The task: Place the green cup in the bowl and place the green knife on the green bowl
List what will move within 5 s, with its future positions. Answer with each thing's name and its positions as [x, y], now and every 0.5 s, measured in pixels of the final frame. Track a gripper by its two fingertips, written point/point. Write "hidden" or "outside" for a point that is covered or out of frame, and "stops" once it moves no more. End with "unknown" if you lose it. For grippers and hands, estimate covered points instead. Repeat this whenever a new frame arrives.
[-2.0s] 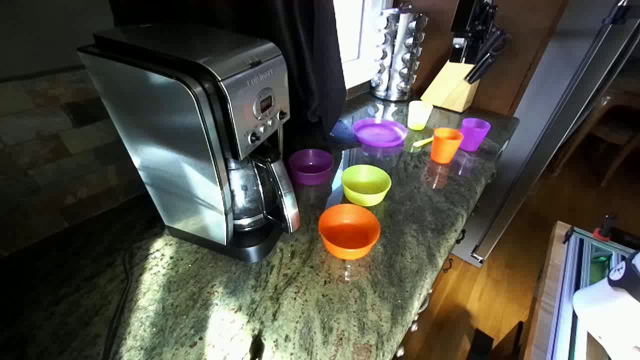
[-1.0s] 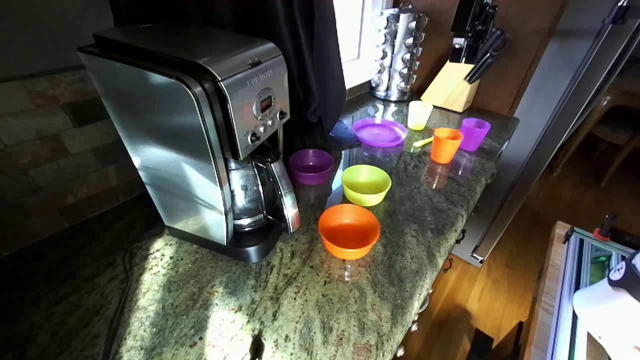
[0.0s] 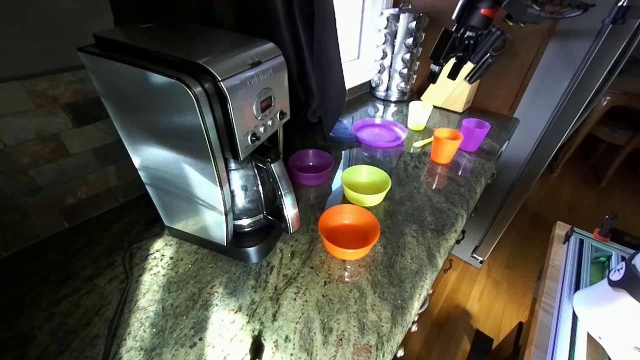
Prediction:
gripper: [451, 79]/[432, 83] [461, 90]/[442, 94] [461, 90]/[441, 94] [465, 75]/[441, 74] [467, 70]/[442, 66] [466, 71]/[440, 67] [451, 75]/[426, 72] [439, 84]/[416, 84] [444, 97]/[422, 98] [442, 106]/[421, 106] [430, 113]/[422, 113]

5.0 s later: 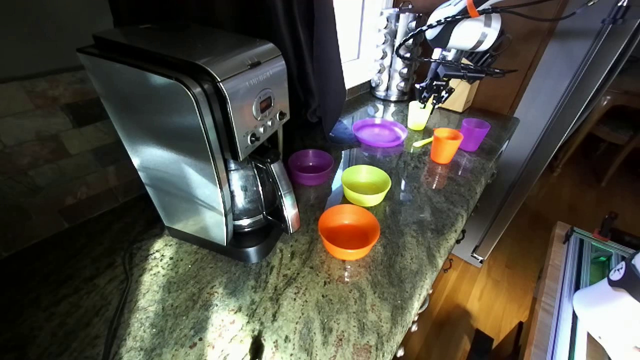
green cup: [419, 115] [415, 109] [419, 106] [426, 103] [420, 114] [415, 126] [415, 127] [409, 132] [394, 142] [382, 152] [375, 161]
gripper: [430, 113]/[422, 113] [424, 109]/[423, 109] [428, 97]/[427, 97] [435, 100]/[434, 100] [433, 111]/[432, 112] [419, 121]/[419, 121] [420, 121]/[419, 121] [413, 125]/[413, 125] [394, 134]/[394, 134] [382, 143]/[382, 144] [373, 152]/[373, 153]

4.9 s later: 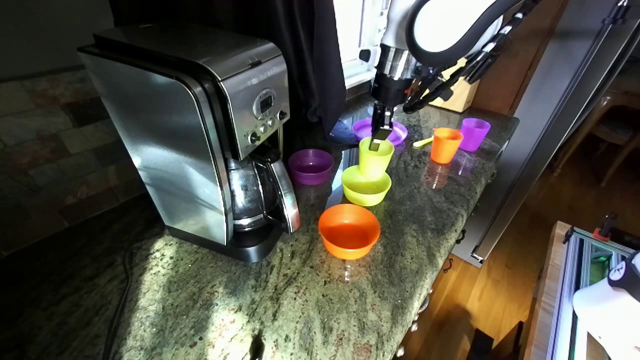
green cup: [375, 158] [373, 171] [371, 175] stops
gripper: [373, 148]/[373, 149] [371, 161]/[371, 162] [365, 166]/[366, 167] [365, 166]/[366, 172] [362, 147]/[367, 164] [372, 102]/[373, 119] [407, 88]/[400, 97] [408, 88]/[400, 97] [419, 96]/[401, 101] [426, 109]/[403, 109] [425, 119]/[400, 117]

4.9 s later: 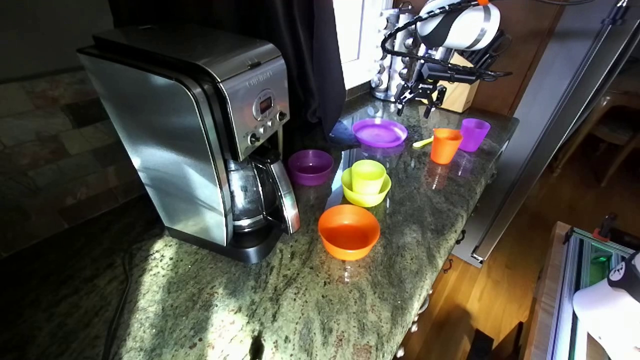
green plastic knife: [433, 139] [433, 139] [433, 139] [433, 139] [433, 139] [433, 139] [431, 136] [429, 133] [426, 114] [417, 94] [405, 89]
gripper: [425, 117]/[400, 115] [428, 123]/[403, 121] [434, 128]/[408, 126] [442, 131]/[416, 128] [442, 135]/[417, 131] [439, 139]/[418, 136] [435, 140]/[425, 138] [429, 138]/[425, 138] [426, 118]/[422, 117] [419, 95]/[415, 93] [403, 95]/[399, 93]

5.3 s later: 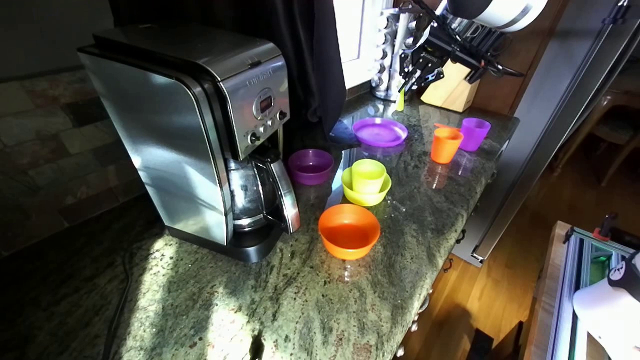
green plastic knife: [401, 91] [402, 99] [408, 110] [414, 126] [408, 138] [397, 143] [386, 148] [381, 156] [377, 162] [374, 164] [371, 165]
gripper: [404, 94]/[399, 92] [403, 95]/[399, 94] [411, 112]/[407, 111] [417, 123]/[412, 122] [416, 139]/[411, 140] [403, 140]/[400, 141] [387, 146]/[385, 148] [381, 155]/[378, 157] [379, 161]/[377, 164] [376, 162]/[374, 164] [372, 163]/[371, 165]

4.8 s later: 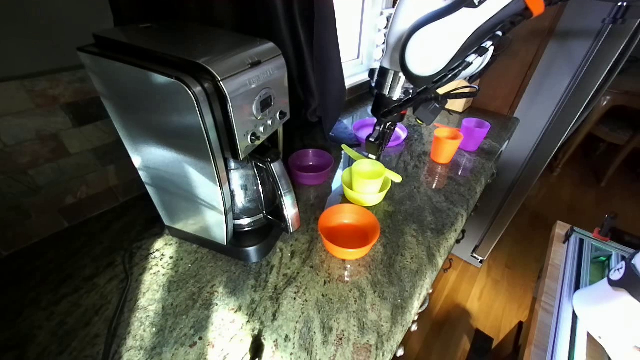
gripper: [374, 163]/[372, 165] [371, 163]/[369, 165] [371, 164]/[369, 166] [376, 167]/[374, 170] [376, 167]/[373, 171] [380, 159]/[370, 172] [381, 156]/[373, 167] [380, 152]/[374, 160] [392, 136]/[379, 150] [402, 133]/[386, 147] [406, 133]/[389, 147]

